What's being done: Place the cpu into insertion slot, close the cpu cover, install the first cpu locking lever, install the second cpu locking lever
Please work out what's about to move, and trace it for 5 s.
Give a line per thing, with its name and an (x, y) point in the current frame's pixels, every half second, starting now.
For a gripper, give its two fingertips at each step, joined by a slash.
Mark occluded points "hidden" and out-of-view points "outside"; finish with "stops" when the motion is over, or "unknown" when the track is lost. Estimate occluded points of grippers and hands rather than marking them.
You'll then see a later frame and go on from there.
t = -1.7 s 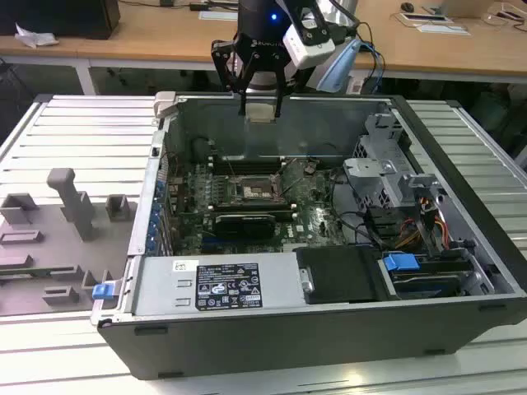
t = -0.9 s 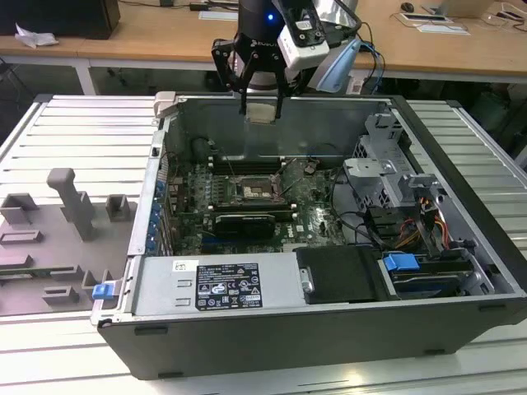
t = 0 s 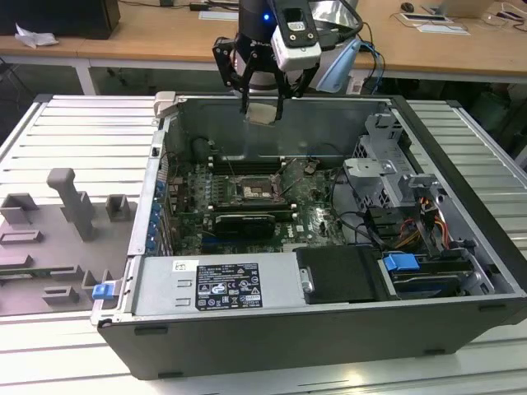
gripper: (276, 131)/(247, 127) (277, 133)/(249, 126) (278, 133)/(250, 126) (278, 134)/(251, 125) (278, 136)/(253, 126) (279, 138)/(254, 126) (279, 140)/(256, 126) (279, 141)/(256, 127) stops

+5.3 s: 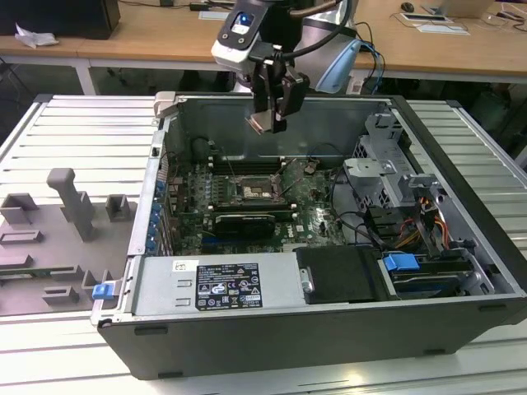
silver square CPU: (264, 121) (265, 122) (265, 123) (266, 124) (266, 125) (266, 126) (266, 128) (266, 130) (265, 132) (265, 135) (264, 137)
gripper: (277, 145)/(261, 129) (277, 146)/(262, 129) (276, 148)/(264, 130) (276, 150)/(265, 131) (275, 150)/(265, 132) (275, 151)/(265, 133) (274, 153)/(265, 134) (274, 155)/(265, 136) (273, 156)/(265, 138) (273, 159)/(265, 141) (273, 162)/(265, 144)

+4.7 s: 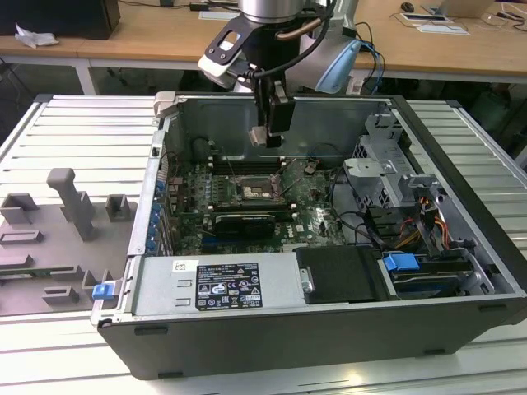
silver square CPU: (264, 136) (264, 138) (263, 140) (263, 143) (262, 145) (261, 148) (260, 151) (259, 155) (259, 159) (258, 162) (257, 165)
gripper: (273, 161)/(265, 142) (273, 163)/(265, 144) (272, 164)/(266, 146) (270, 167)/(265, 148) (269, 169)/(264, 150) (268, 172)/(263, 154) (267, 175)/(262, 157) (265, 177)/(261, 159) (264, 181)/(260, 163) (263, 184)/(259, 167) (262, 188)/(259, 170)

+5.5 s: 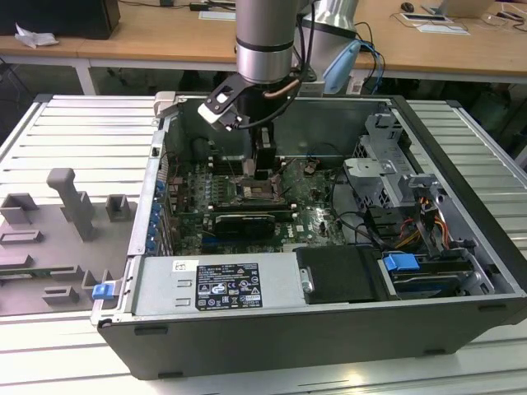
silver square CPU: (257, 168) (256, 171) (256, 174) (256, 177) (256, 180) (256, 183) (256, 186) stops
gripper: (262, 190)/(258, 172) (261, 193)/(258, 176) (262, 196)/(258, 178) (261, 199)/(258, 182) (261, 203)/(258, 185) (261, 205)/(258, 188) (261, 207)/(259, 189) stops

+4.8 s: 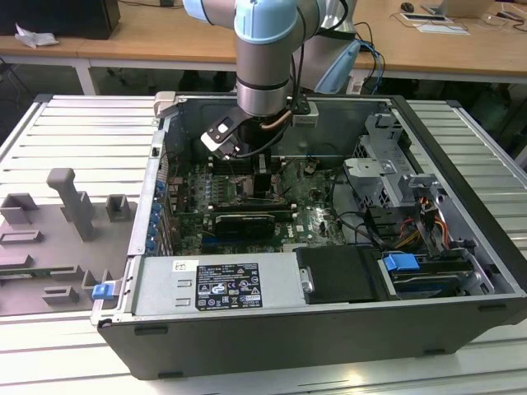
gripper: (261, 209)/(258, 191) (261, 210)/(258, 190) (261, 209)/(258, 192) (261, 209)/(258, 191) (261, 208)/(258, 189) (261, 203)/(259, 190) (260, 196)/(260, 195) (260, 194)/(260, 194) (260, 192)/(260, 191) (260, 188)/(260, 187) (261, 178)/(261, 178)

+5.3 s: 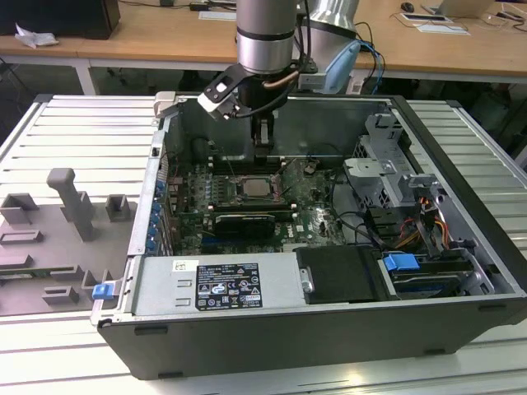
gripper: (261, 176)/(261, 176) (262, 179)/(262, 178) (265, 176)/(264, 176) (272, 175)/(272, 174) (278, 174)/(278, 174) (283, 174)/(283, 174) (289, 174)/(289, 173) (295, 173)/(295, 173) (300, 173)/(300, 173) (306, 173)/(306, 173) (309, 173)/(308, 173)

